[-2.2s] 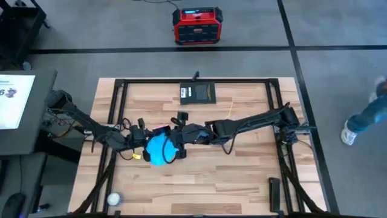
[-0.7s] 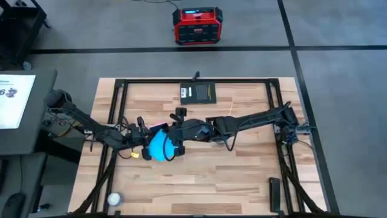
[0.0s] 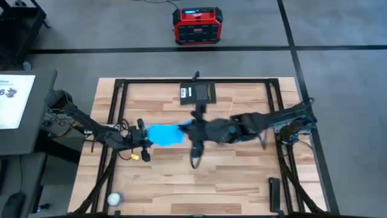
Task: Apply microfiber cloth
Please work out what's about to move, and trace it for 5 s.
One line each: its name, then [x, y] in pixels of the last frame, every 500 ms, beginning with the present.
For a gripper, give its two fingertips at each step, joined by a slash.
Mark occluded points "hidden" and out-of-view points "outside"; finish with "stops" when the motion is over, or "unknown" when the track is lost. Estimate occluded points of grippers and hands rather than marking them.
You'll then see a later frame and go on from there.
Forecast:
blue microfiber cloth: [167, 134] [212, 135] [216, 146] [198, 149] [198, 151] [202, 156] [199, 169] [201, 182] [200, 182] [196, 179] [196, 179]
spray can with straw: [224, 131] [224, 131] [224, 131] [224, 131] [230, 133] [235, 137] [231, 143] stops
left gripper: [161, 133]/[161, 136] [159, 132]/[158, 134] [158, 130]/[157, 133] [159, 131]/[158, 134] [159, 132]/[158, 134] [158, 132]/[158, 134] [158, 132]/[158, 135] [158, 133]/[158, 135] [158, 133]/[158, 135] [157, 131]/[158, 134] [157, 127]/[158, 125]
right gripper: [178, 125]/[178, 128] [220, 131]/[220, 134] [221, 145]/[221, 147] [203, 149]/[203, 151] [203, 149]/[204, 151] [208, 150]/[209, 152] [206, 161]/[207, 162] [207, 173]/[208, 176] [204, 170]/[206, 179] [200, 168]/[203, 182] [201, 160]/[203, 174]

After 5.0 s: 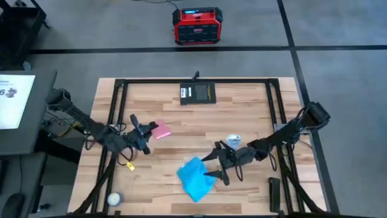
pink smartphone: [160, 130] [166, 129] [168, 142] [172, 148] [172, 151] stops
left gripper: [157, 127]/[158, 125] [162, 129]/[164, 127] [166, 140]/[167, 138] [169, 147]/[171, 145] stops
right gripper: [201, 160]/[203, 174] [202, 154]/[206, 167] [197, 139]/[200, 152] [191, 146]/[195, 158] [181, 146]/[185, 156] [178, 146]/[180, 157] [178, 145]/[178, 153] [178, 144]/[177, 151] [179, 144]/[180, 150] [179, 145]/[179, 153] [179, 151]/[179, 161]

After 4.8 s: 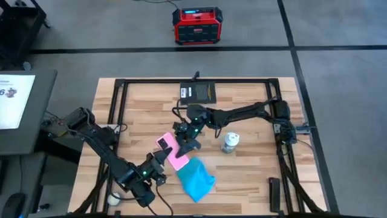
right gripper: [178, 148]/[176, 157] [180, 149]/[180, 159] [181, 149]/[183, 158] [192, 152]/[195, 158] [200, 150]/[204, 155] [188, 147]/[190, 152] [188, 147]/[192, 154] [187, 146]/[190, 154] [184, 147]/[187, 154] [183, 147]/[185, 155] [183, 147]/[183, 156]

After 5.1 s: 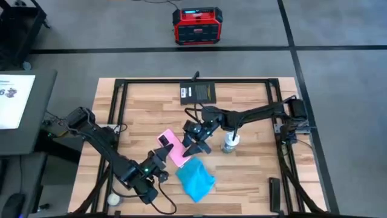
pink smartphone: [174, 148] [174, 148] [173, 149] [173, 149] [174, 148] [175, 145] [175, 142] [176, 132] [200, 121] [223, 112] [237, 116]
left gripper: [172, 145]/[174, 144] [172, 146]/[174, 144] [171, 150]/[174, 147] [169, 153]/[174, 147] [168, 154]/[174, 147] [168, 152]/[171, 145] [168, 149]/[167, 143] [159, 150]/[154, 141] [159, 148]/[155, 139] [160, 146]/[156, 138] [165, 142]/[161, 135]
right gripper: [183, 147]/[183, 156] [182, 148]/[180, 154] [181, 151]/[180, 155] [181, 152]/[180, 155] [181, 151]/[180, 154] [181, 149]/[180, 151] [182, 146]/[181, 148] [182, 135]/[181, 137] [206, 123]/[204, 125] [227, 114]/[225, 117] [240, 119]/[238, 121]

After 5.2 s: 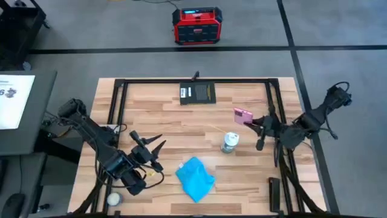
pink smartphone: [243, 117] [247, 121] [244, 130] [242, 129] [246, 124] [246, 129] [248, 134] [244, 142] [234, 141] [230, 125] [221, 113]
spray can with straw: [230, 143] [230, 143] [230, 144] [232, 149] [232, 150] [232, 150] [232, 150] [229, 151] [220, 155] stops
left gripper: [166, 140]/[163, 134] [183, 154]/[183, 152] [197, 151]/[197, 148] [197, 148]/[197, 146] stops
right gripper: [245, 121]/[243, 123] [249, 124]/[247, 126] [246, 134]/[244, 136] [244, 133]/[242, 135] [248, 128]/[246, 130] [248, 134]/[246, 136] [250, 140]/[249, 141] [246, 148]/[244, 150] [237, 147]/[235, 149] [234, 128]/[232, 130] [225, 116]/[224, 118]

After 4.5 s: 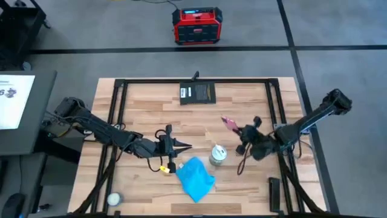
pink smartphone: [230, 125] [221, 113] [217, 104] [221, 99] [226, 94] [226, 94] [226, 94] [226, 94] [226, 94] [227, 95] [230, 97]
left gripper: [192, 147]/[192, 145] [195, 148]/[195, 146] [199, 149]/[199, 147] [205, 148]/[206, 146] [212, 147]/[213, 145] [213, 149]/[213, 147] [215, 151]/[216, 149] [216, 148]/[217, 146] [217, 145]/[218, 143] [218, 143]/[219, 141] [216, 142]/[217, 140]
right gripper: [234, 128]/[232, 130] [225, 116]/[224, 118] [222, 107]/[220, 109] [226, 103]/[224, 105] [230, 99]/[228, 101] [230, 99]/[228, 101] [230, 99]/[228, 101] [230, 99]/[228, 101] [230, 99]/[228, 100] [231, 99]/[229, 100] [233, 101]/[231, 103]

